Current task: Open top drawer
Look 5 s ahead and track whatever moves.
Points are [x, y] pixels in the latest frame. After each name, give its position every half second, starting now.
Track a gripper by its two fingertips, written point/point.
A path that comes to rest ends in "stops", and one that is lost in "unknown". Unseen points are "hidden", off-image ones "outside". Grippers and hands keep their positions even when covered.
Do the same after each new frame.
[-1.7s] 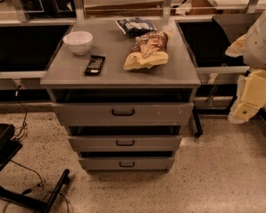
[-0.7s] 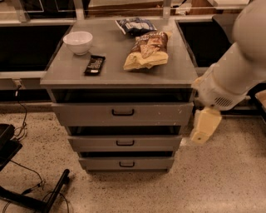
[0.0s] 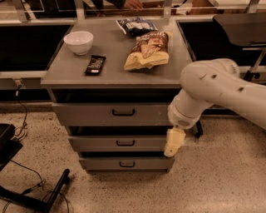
gray top drawer with black handle: [123, 109] [123, 109] [123, 109] [123, 109] [123, 109] [123, 109] [123, 109] [123, 110] [123, 112] [123, 115] [122, 117]
robot gripper with yellow fingers: [169, 156]/[168, 147] [167, 151]/[166, 142] [168, 143]/[167, 134] [171, 139]/[170, 130] [169, 139]/[168, 129] [163, 136]/[163, 126] [163, 131]/[162, 123] [163, 125]/[163, 120] [164, 121]/[163, 117] [165, 121]/[164, 117] [174, 135]/[173, 131]

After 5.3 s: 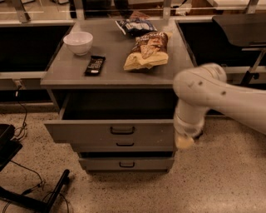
gray top drawer with black handle: [122, 118] [122, 118] [122, 118] [122, 118] [122, 118] [122, 118] [122, 118] [122, 119] [122, 122] [122, 126] [121, 131]
robot gripper with yellow fingers: [183, 148]/[182, 144] [187, 157]/[185, 153] [178, 154]/[176, 147] [161, 146]/[160, 134] [141, 144]/[141, 121] [139, 145]/[139, 120] [140, 146]/[141, 121] [142, 148]/[143, 125] [146, 148]/[146, 133] [150, 151]/[150, 140] [155, 158]/[155, 148]

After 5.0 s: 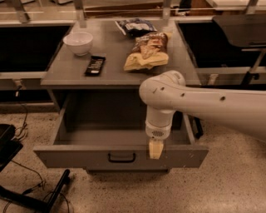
gray top drawer with black handle: [121, 131] [121, 132] [121, 133] [120, 134] [121, 136] [121, 137] [121, 139] [121, 140] [121, 143] [120, 145] [120, 145]
robot gripper with yellow fingers: [155, 158]/[155, 148] [156, 161]/[156, 150] [158, 162]/[158, 154] [160, 165]/[160, 158] [162, 168]/[162, 161] [164, 170]/[164, 163] [167, 172]/[166, 166] [170, 175]/[169, 169] [175, 179]/[173, 173] [178, 183]/[176, 175] [179, 186]/[177, 175]

